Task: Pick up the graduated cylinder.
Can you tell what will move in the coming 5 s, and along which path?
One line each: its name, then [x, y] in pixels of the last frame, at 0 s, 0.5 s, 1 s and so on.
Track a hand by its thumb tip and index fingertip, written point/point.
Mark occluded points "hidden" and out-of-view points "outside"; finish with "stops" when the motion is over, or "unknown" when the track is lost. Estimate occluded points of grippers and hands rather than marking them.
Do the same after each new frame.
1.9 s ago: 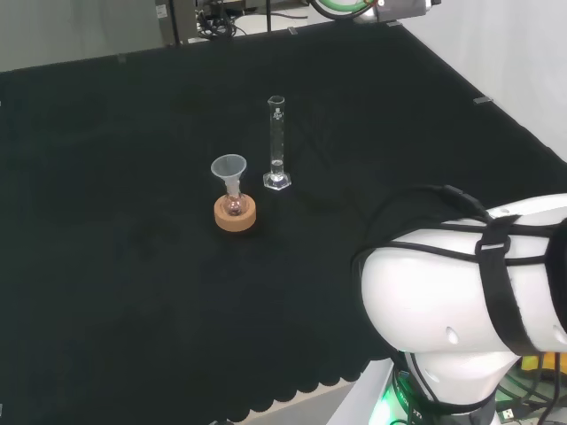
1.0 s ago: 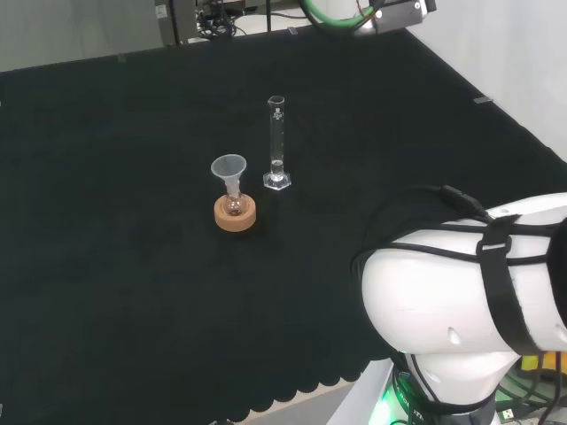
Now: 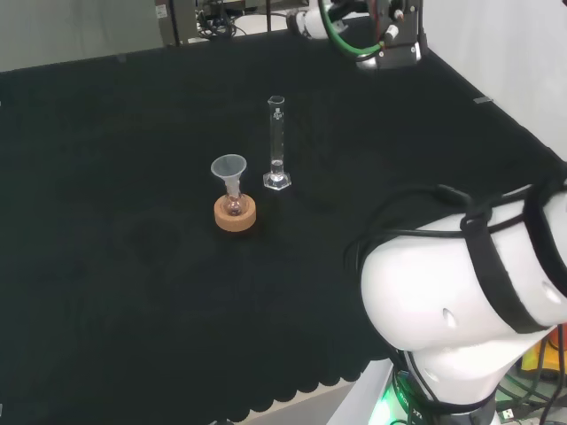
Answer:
black and white robot hand: [290, 17]/[299, 0] [294, 53]/[303, 28] [299, 90]/[306, 56] [303, 102]/[308, 60] [304, 77]/[310, 30] [306, 104]/[311, 61] [300, 136]/[303, 97] [297, 140]/[299, 103] [283, 148]/[287, 111] [273, 150]/[278, 113] [276, 146]/[280, 111]

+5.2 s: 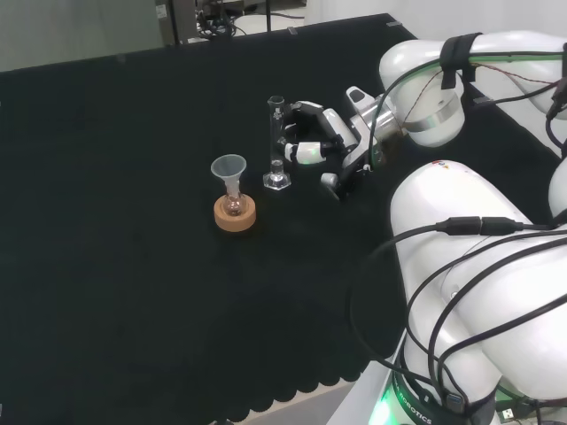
clear glass graduated cylinder: [276, 143] [276, 143] [276, 143] [276, 143] [276, 143] [276, 143] [277, 143] [278, 142] [281, 140] [278, 135] [277, 129]
black and white robot hand: [280, 143]/[283, 109] [274, 142]/[278, 106] [273, 141]/[277, 107] [270, 141]/[273, 110] [269, 143]/[270, 114] [268, 145]/[268, 119] [267, 145]/[266, 123] [268, 143]/[266, 127] [266, 136]/[268, 126] [261, 133]/[263, 123] [260, 129]/[261, 117]

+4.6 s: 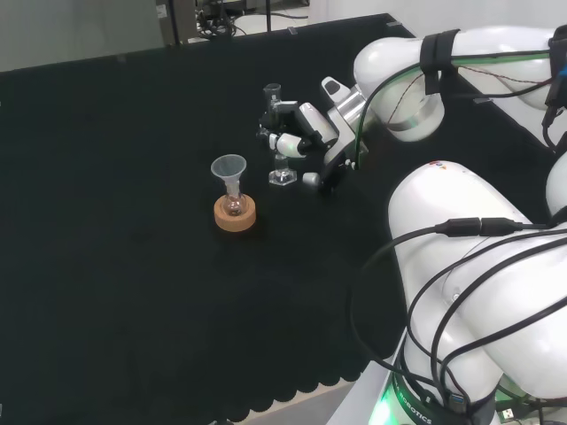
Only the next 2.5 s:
clear glass graduated cylinder: [277, 135] [277, 128] [279, 123] [284, 121] [290, 118] [294, 114]
black and white robot hand: [260, 133]/[262, 122] [260, 128]/[261, 116] [261, 125]/[261, 112] [266, 123]/[264, 110] [271, 121]/[269, 107] [276, 119]/[273, 104]

